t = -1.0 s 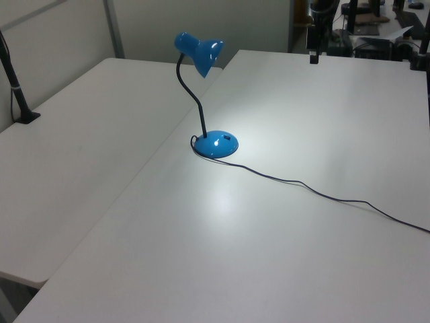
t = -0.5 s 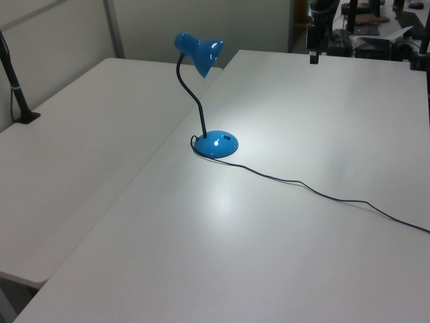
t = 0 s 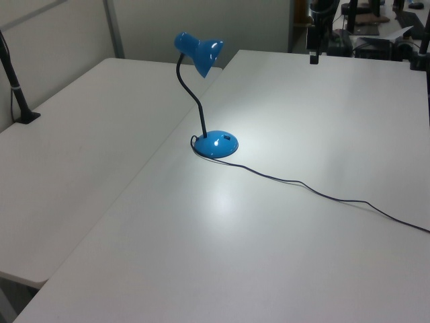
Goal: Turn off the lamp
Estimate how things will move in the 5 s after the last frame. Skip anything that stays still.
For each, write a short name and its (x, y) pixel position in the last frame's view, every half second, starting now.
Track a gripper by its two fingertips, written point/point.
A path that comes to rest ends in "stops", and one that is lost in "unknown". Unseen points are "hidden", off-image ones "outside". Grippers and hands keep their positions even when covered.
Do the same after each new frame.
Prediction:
gripper: (324, 53)/(315, 64) (323, 54)/(314, 67) (319, 62)/(316, 69) (295, 74)/(295, 74) (258, 96)/(258, 97) (248, 120)/(248, 120) (238, 129)/(238, 129) (235, 136)/(235, 136) (232, 138)/(232, 138) stops

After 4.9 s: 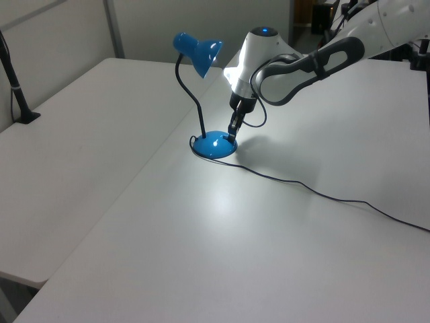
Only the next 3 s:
gripper: (231, 141)/(231, 141) (231, 140)/(231, 140) (229, 137)/(229, 137) (230, 139)/(230, 139) (230, 140)/(230, 140) (246, 129)/(246, 130) (297, 85)/(290, 96)

